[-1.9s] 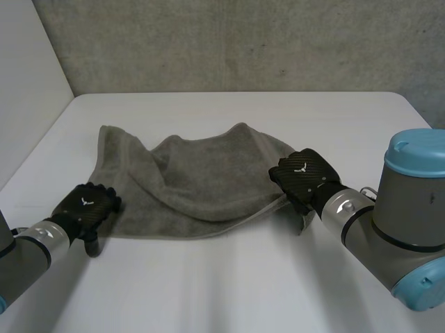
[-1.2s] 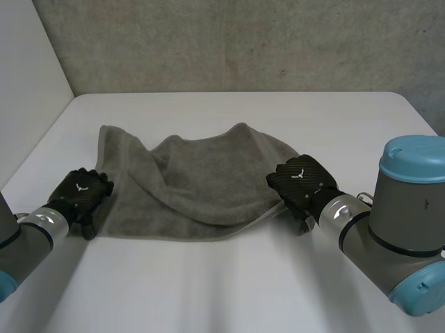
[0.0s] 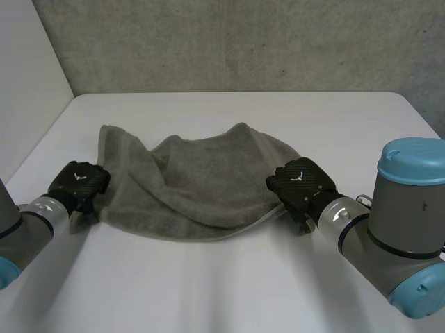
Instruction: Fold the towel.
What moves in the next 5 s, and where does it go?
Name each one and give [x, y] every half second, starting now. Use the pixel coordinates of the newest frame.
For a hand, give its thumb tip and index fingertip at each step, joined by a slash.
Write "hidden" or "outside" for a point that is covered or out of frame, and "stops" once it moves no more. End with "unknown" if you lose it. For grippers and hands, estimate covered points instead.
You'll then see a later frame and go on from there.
gray towel: [193, 183] [194, 172] [198, 178] [200, 182] [200, 182] [200, 182] [200, 182] [201, 182] [203, 180] [207, 172] [216, 161]
left hand: [94, 221]/[103, 191] [83, 179]/[86, 146] [98, 218]/[112, 181] [107, 242]/[126, 201] [106, 237]/[124, 201] [104, 228]/[123, 199] [108, 234]/[124, 201] [112, 235]/[122, 197] [108, 218]/[117, 190] [99, 188]/[107, 170] [88, 140]/[94, 123]
right hand: [300, 221]/[281, 198] [319, 186]/[303, 164] [321, 189]/[305, 167] [321, 194]/[305, 171] [319, 197]/[304, 175] [319, 198]/[303, 176] [318, 199]/[303, 178] [318, 201]/[302, 179] [318, 201]/[302, 180] [326, 186]/[311, 164] [344, 146]/[328, 122]

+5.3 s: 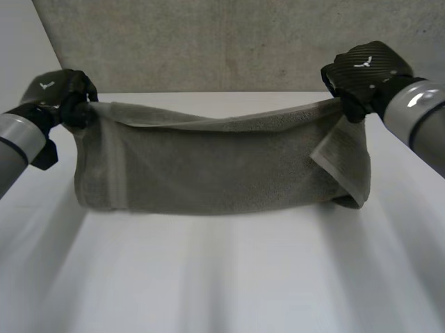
gray towel: [221, 160] [220, 156] [218, 153] [217, 152] [218, 158] [217, 157] [222, 155] [233, 167] [237, 175] stops
left hand: [86, 117]/[94, 101] [87, 128]/[93, 115] [88, 139]/[93, 129] [89, 149]/[93, 140] [90, 151]/[95, 142] [90, 151]/[95, 142] [92, 146]/[97, 136] [88, 157]/[91, 146] [97, 163]/[99, 150] [120, 155]/[122, 143] [120, 152]/[122, 114]
right hand: [354, 119]/[337, 96] [340, 145]/[325, 123] [327, 171]/[313, 151] [316, 194]/[304, 174] [317, 205]/[305, 180] [318, 209]/[308, 185] [350, 172]/[337, 151] [390, 164]/[370, 141] [379, 164]/[360, 142] [340, 154]/[327, 137] [353, 130]/[338, 81]

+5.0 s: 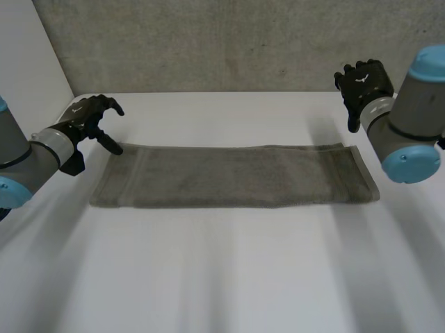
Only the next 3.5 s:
gray towel: [236, 176] [236, 176] [239, 176] [250, 179] [277, 187] [250, 190] [244, 188] [238, 187]
left hand: [120, 152]/[122, 114] [120, 183]/[126, 143] [117, 183]/[121, 142] [114, 183]/[118, 141] [116, 184]/[120, 142] [121, 184]/[125, 141] [131, 175]/[136, 129] [138, 167]/[144, 119]
right hand: [353, 130]/[338, 81] [368, 207]/[345, 160] [376, 199]/[359, 166] [384, 182]/[371, 160] [352, 149]/[339, 128] [223, 185]/[208, 165] [258, 179]/[244, 158] [286, 174]/[274, 153]

